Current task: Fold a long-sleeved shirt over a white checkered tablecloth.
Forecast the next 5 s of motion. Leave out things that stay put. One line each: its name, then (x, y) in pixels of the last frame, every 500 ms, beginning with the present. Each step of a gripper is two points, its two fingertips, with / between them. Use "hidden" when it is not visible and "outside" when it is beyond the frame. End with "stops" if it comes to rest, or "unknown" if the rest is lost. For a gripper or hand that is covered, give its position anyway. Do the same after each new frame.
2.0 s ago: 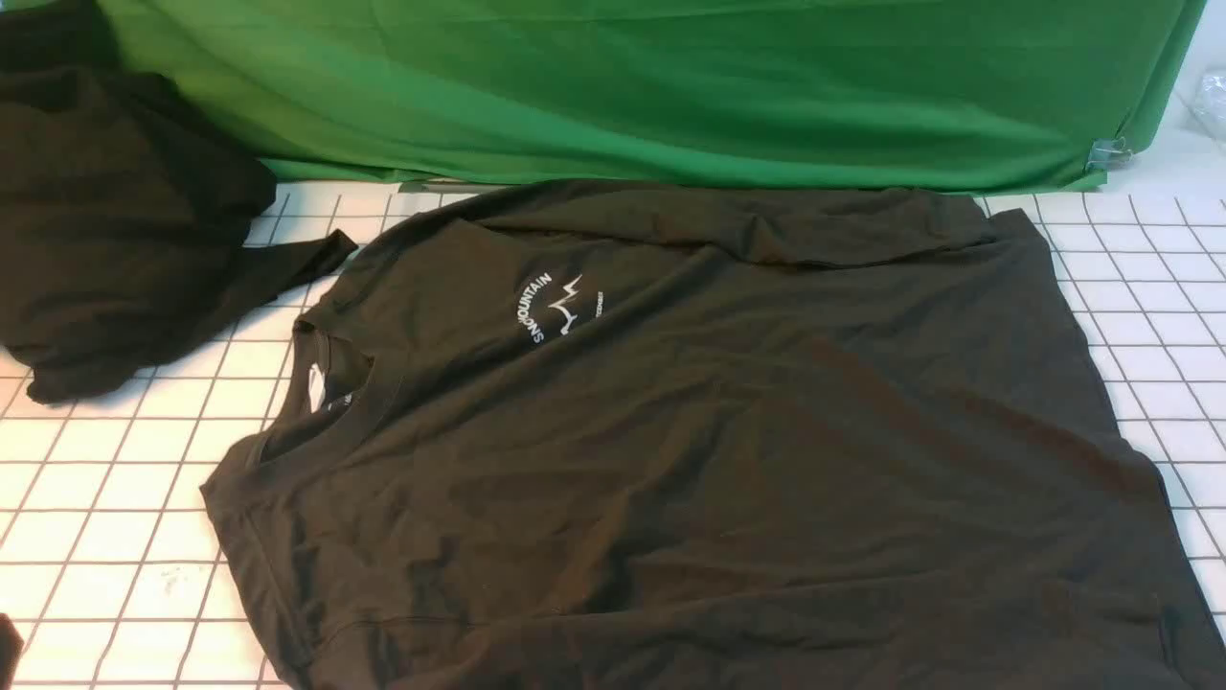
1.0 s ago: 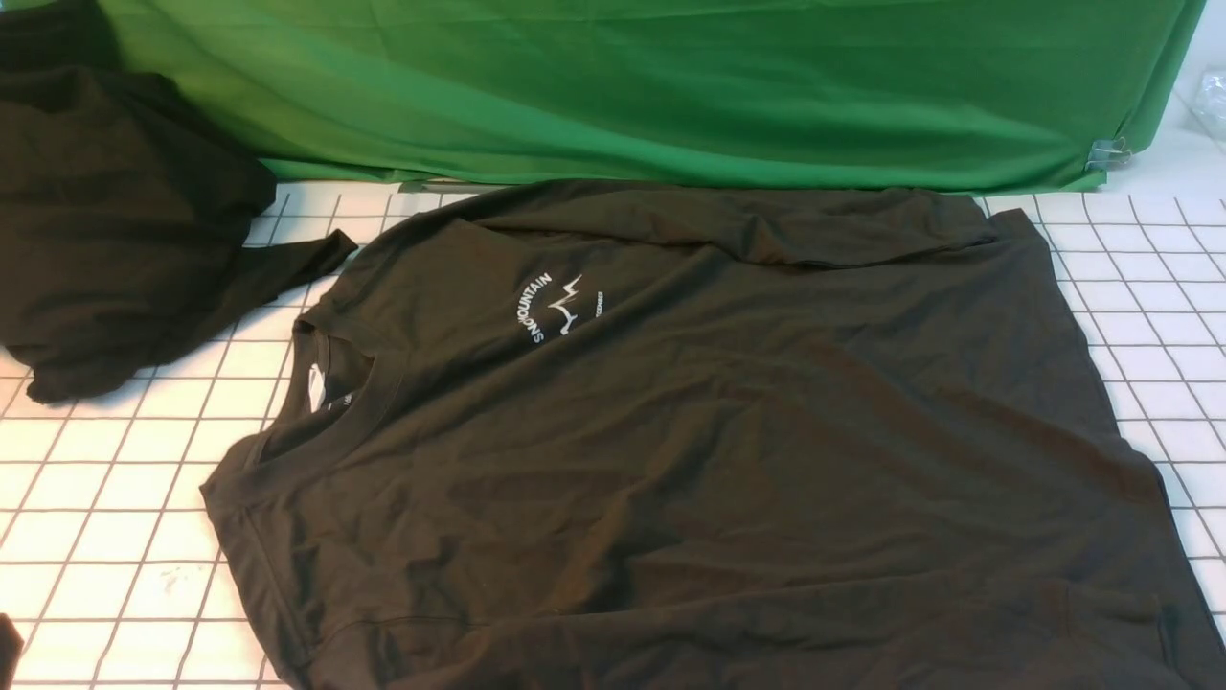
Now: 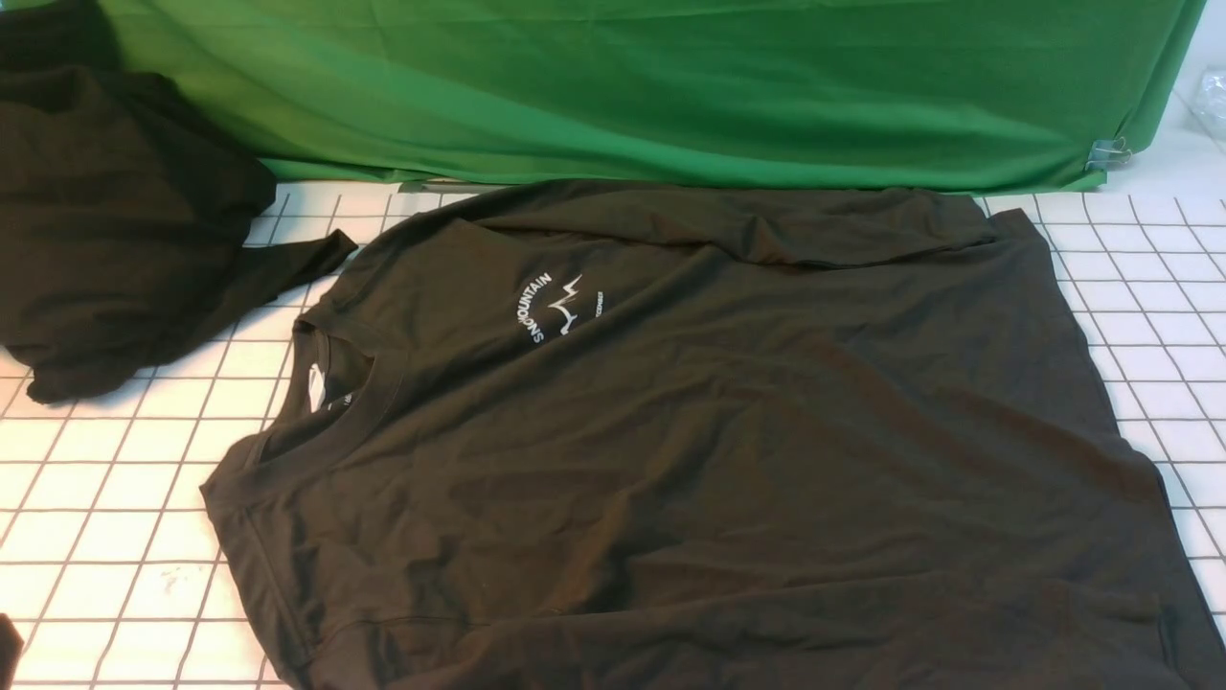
dark long-sleeved shirt: (713, 460) (713, 460) (713, 460) (713, 460) (713, 460) (713, 460) (717, 458) (722, 457) (739, 441) stops
robot's right gripper: outside outside outside outside (1150, 555)/(1214, 549) (1080, 569)/(1131, 563) (1076, 582)/(1123, 575) (1126, 526)/(1131, 526) (1125, 188)/(1132, 187) (1010, 224)/(1046, 218) (997, 119)/(1051, 115)

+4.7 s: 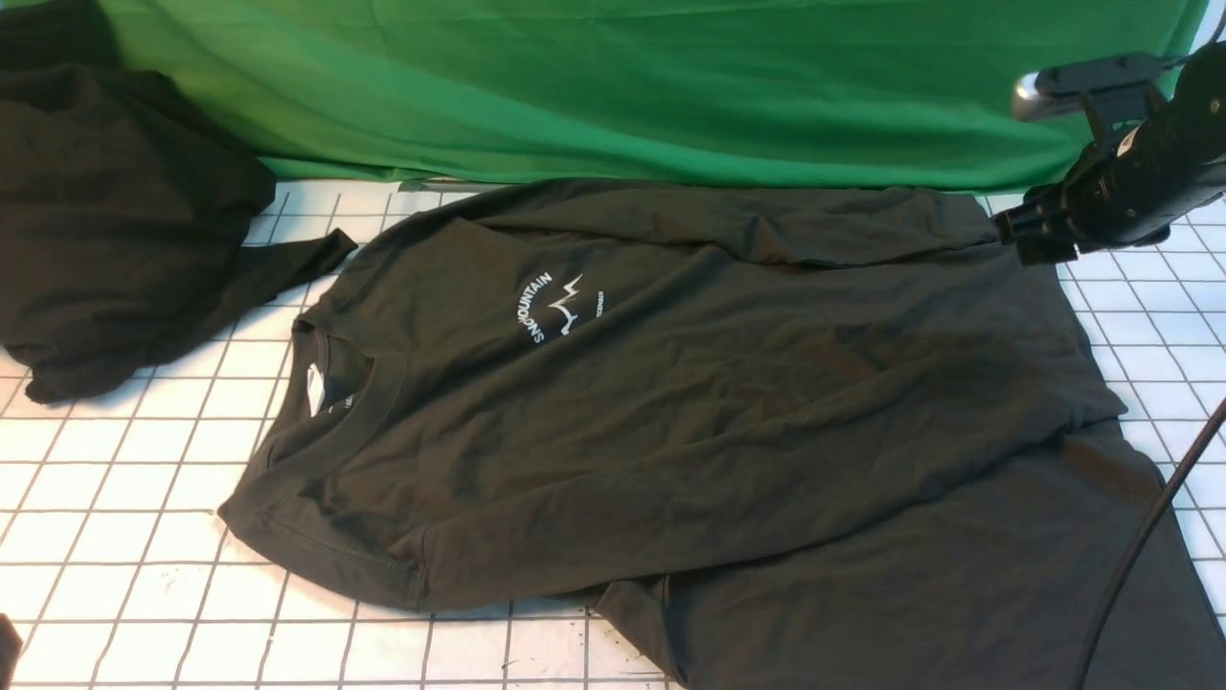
robot's left gripper: outside outside outside outside outside outside outside outside (19, 617)/(23, 615) outside (144, 501)/(144, 501)
robot's right gripper: (991, 228)/(1041, 220) (961, 111)/(1015, 112) (940, 173)/(990, 180) (921, 211)/(969, 221) (937, 213)/(945, 215) (981, 81)/(990, 83) (1068, 27)/(1079, 29) (1028, 384)/(1049, 387) (1047, 345)/(1131, 349) outside (1213, 497)/outside

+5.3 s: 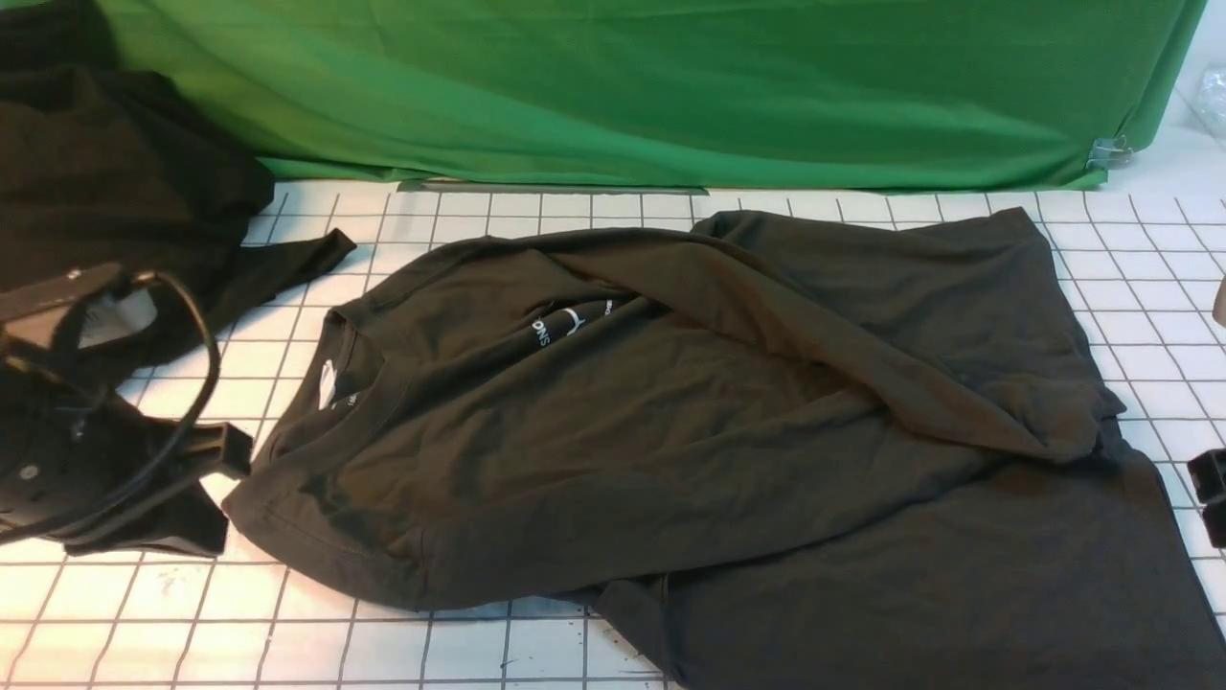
dark long-sleeved shirt: (739, 452) (739, 452) (739, 452) (739, 452) (720, 456) (720, 456) (713, 472) (698, 493) (693, 466) (693, 403) (685, 381)
robot's left gripper: (208, 535)/(209, 535) (207, 485)/(282, 469) (232, 526)/(294, 515) (236, 517)/(241, 516) (193, 494)/(198, 494) (192, 494)/(198, 494) (177, 482)/(183, 482) (88, 589)/(95, 589) (146, 414)/(152, 414) (253, 305)/(258, 303) (247, 298)/(271, 289)
robot's right gripper: (1182, 485)/outside (1117, 475)/(1174, 472) (1112, 468)/(1169, 464) (1109, 563)/(1185, 557) (1104, 670)/(1195, 673) (1131, 667)/(1192, 671) (1189, 645)/(1194, 645) outside outside (1094, 183)/(1104, 185) (1015, 220)/(1065, 227)

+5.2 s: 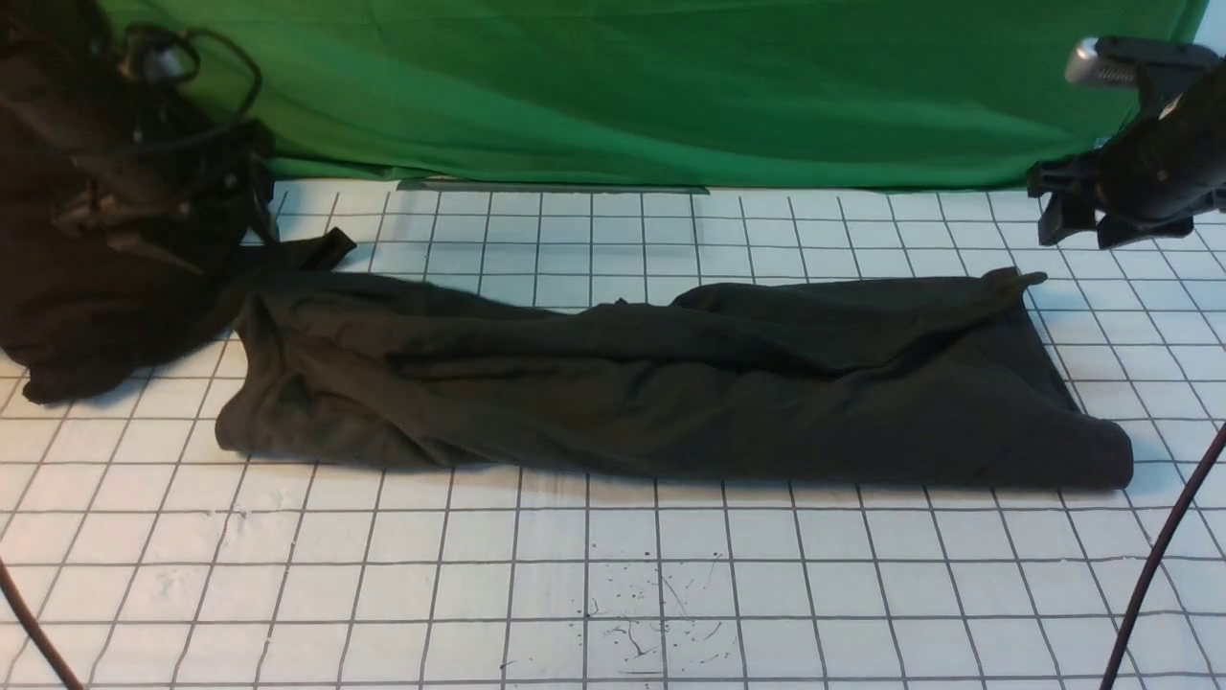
dark long-sleeved shirt: (680, 383) (680, 383) (680, 383) (680, 383) (680, 381) (670, 358) (670, 364) stops
robot's left gripper: (213, 254)/(278, 235) (440, 153)/(443, 153) (590, 299)/(632, 308) (589, 312)/(649, 327) (643, 321)/(647, 321) (590, 246)/(595, 245) (531, 125)/(602, 119) (586, 176)/(592, 176) (582, 193)/(583, 193) (468, 139)/(469, 138) (419, 139)/(425, 139)
robot's right gripper: (1016, 206)/(1065, 212) (1118, 155)/(1120, 155) (1108, 227)/(1110, 227) (1106, 212)/(1108, 212) (1106, 200)/(1108, 200) (1104, 197)/(1109, 197) (1098, 241)/(1122, 242) (997, 288)/(1003, 288) (982, 438)/(984, 438) (1087, 336)/(1113, 339) (1014, 356)/(1081, 364)

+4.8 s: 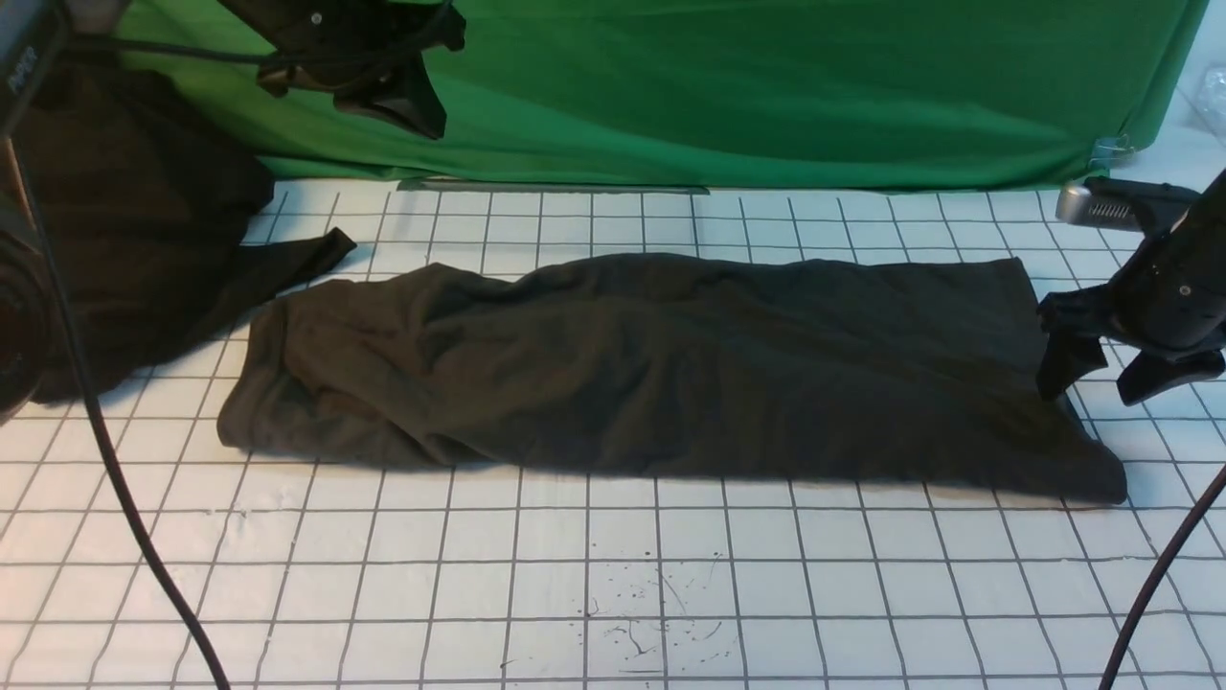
dark long-sleeved shirt: (672, 372) (672, 372) (673, 372) (674, 372) (662, 372) (643, 357) (679, 350) (797, 383) (820, 386) stops
robot's left gripper: (448, 135)/(449, 135) (336, 233)/(377, 224) (225, 414)/(310, 395) (245, 445)/(322, 425) (277, 395)/(282, 393) (175, 276)/(182, 275) (522, 86)/(528, 86) (905, 318)/(911, 319) (1006, 349)/(1016, 351) (952, 294)/(1037, 319) outside
robot's right gripper: (1015, 366)/(1085, 374) (1020, 316)/(1082, 322) (1019, 304)/(1081, 310) (1017, 306)/(1079, 313) (1052, 330)/(1081, 332) outside outside outside outside outside (1021, 322)/(1041, 322)

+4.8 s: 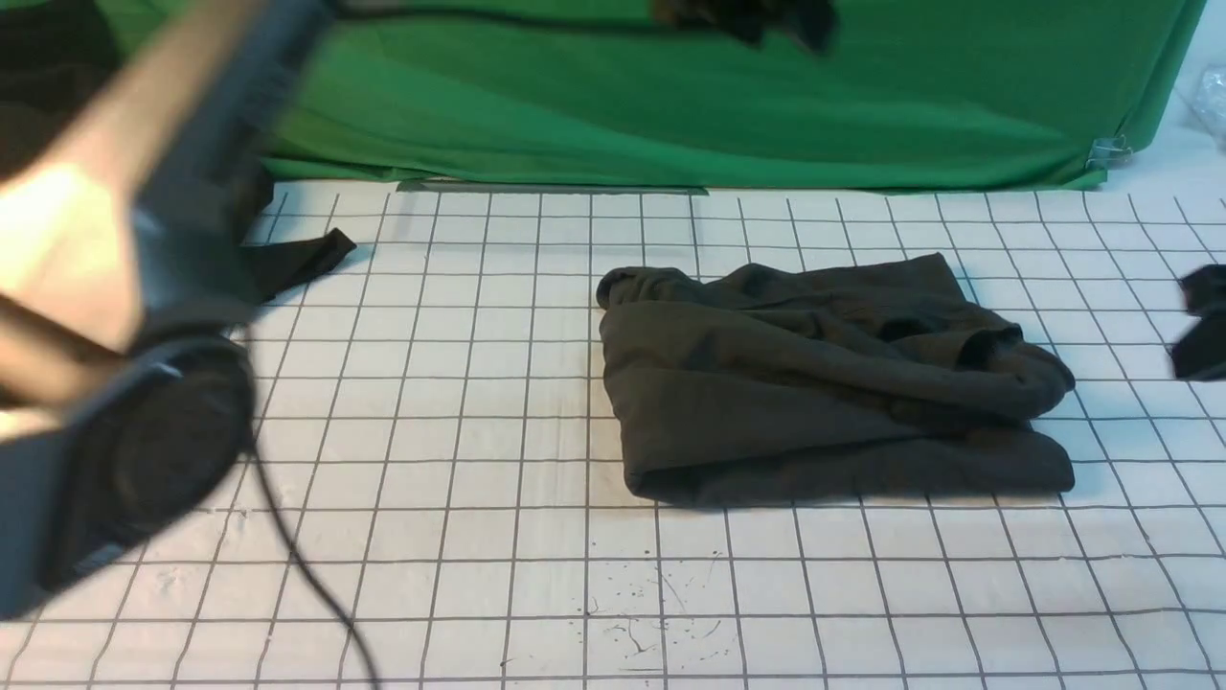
robot's left gripper: (784, 36)/(839, 40) (631, 146)/(633, 146) (626, 165)/(628, 165) (626, 165)/(628, 165) (627, 165)/(628, 165) (627, 165)/(628, 165) (608, 165)/(609, 164) (590, 88)/(591, 87) stops
robot's right gripper: (1154, 329)/(1172, 332) (929, 279)/(959, 278) (895, 366)/(934, 366) (897, 374)/(922, 374) (917, 295)/(918, 295) (909, 228)/(915, 229) (980, 140)/(991, 140) outside outside outside outside

